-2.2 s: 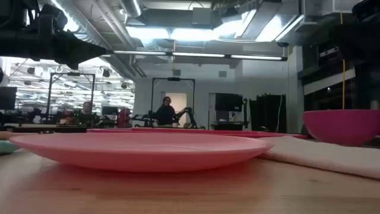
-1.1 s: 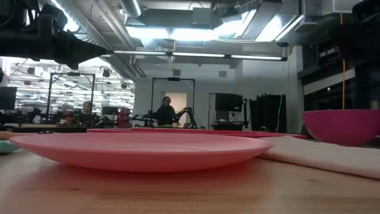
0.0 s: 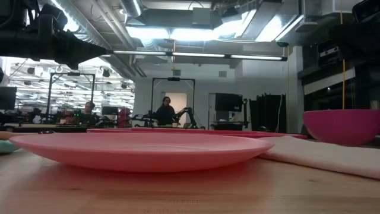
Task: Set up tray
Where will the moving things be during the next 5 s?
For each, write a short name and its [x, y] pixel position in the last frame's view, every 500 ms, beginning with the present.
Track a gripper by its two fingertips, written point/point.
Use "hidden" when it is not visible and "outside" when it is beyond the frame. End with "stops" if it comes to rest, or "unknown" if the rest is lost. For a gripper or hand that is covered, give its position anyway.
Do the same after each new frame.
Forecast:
robot's left gripper: [106, 52]/[106, 52] [106, 52]/[106, 52] [106, 52]/[106, 52] [106, 52]/[106, 52] [106, 52]/[106, 52] [106, 52]/[106, 52] [105, 49]/[105, 49] [113, 40]/[113, 40] [120, 33]/[120, 33] [101, 15]/[101, 15] outside
robot's right gripper: [333, 27]/[332, 27] [333, 27]/[332, 28] [333, 27]/[332, 28] [333, 27]/[332, 28] [333, 27]/[332, 28] [333, 27]/[332, 28] [318, 35]/[318, 36] [306, 36]/[305, 36] [296, 53]/[296, 53] stops

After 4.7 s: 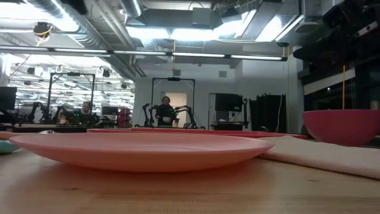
robot's left gripper: [81, 12]/[81, 12] outside outside outside outside outside outside outside outside outside outside

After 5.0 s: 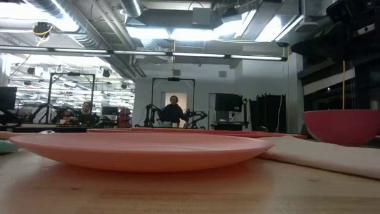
light pink mug: hidden hidden hidden hidden hidden [13, 53] [63, 73] [107, 74] [136, 75] [151, 84] [160, 93]
robot's left gripper: outside outside outside outside outside [7, 49]/[6, 49] [76, 70]/[76, 70] [100, 77]/[100, 77] [141, 62]/[141, 62] [146, 79]/[146, 79] [152, 90]/[152, 90]
robot's right gripper: [294, 45]/[292, 46] [294, 45]/[292, 46] [294, 45]/[292, 46] [294, 45]/[292, 46] [294, 45]/[292, 46] [294, 45]/[292, 46] [294, 45]/[292, 47] [294, 48]/[293, 49] [296, 57]/[294, 59] [289, 62]/[289, 62] [289, 62]/[288, 63]

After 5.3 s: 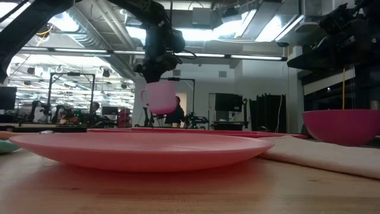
light pink mug: [160, 97] [159, 99] [158, 110] [158, 115] [158, 117] [159, 118] stops
robot's left gripper: [152, 91]/[152, 91] [152, 93]/[152, 93] [150, 107]/[150, 107] [148, 109]/[148, 109] [150, 109]/[150, 109] [149, 109]/[150, 109] [150, 111]/[151, 111] [149, 112]/[150, 112] [148, 112]/[151, 112] [147, 111]/[152, 111] [151, 105]/[156, 104]
robot's right gripper: [289, 62]/[288, 63] [290, 67]/[289, 67] [291, 69]/[290, 70] [291, 70]/[290, 71] [291, 70]/[290, 71] [291, 70]/[290, 71] [292, 70]/[291, 71] [292, 70]/[291, 71] [293, 73]/[292, 74] stops

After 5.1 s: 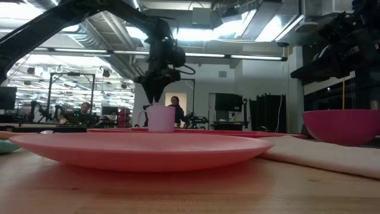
robot's left gripper: [150, 102]/[155, 101] [150, 87]/[154, 87] [162, 74]/[163, 74] [162, 80]/[162, 80] [144, 76]/[144, 76] [148, 68]/[148, 68] [133, 46]/[133, 46] [84, 49]/[84, 49] [75, 76]/[75, 75] [63, 106]/[63, 105] [76, 103]/[77, 99]

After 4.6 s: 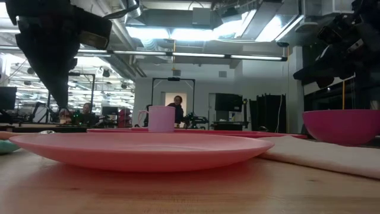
pink plate: [142, 151] [142, 151] [142, 151] [142, 151] [142, 151] [135, 154] [115, 160] [118, 155] [176, 81] [173, 92] [169, 103]
robot's left gripper: [66, 104]/[65, 103] [74, 108]/[76, 104] [68, 119]/[72, 109] [68, 134]/[75, 124] [69, 152]/[77, 141] [69, 153]/[76, 144] [68, 149]/[69, 149] [91, 123]/[91, 123] [122, 65]/[122, 65] [119, 66]/[119, 66] [127, 83]/[127, 83]
robot's right gripper: [295, 75]/[295, 75] [295, 75]/[295, 76] [296, 75]/[295, 76] [296, 75]/[296, 76] [296, 76]/[296, 76] [296, 77]/[296, 77] [299, 82]/[298, 82] stops

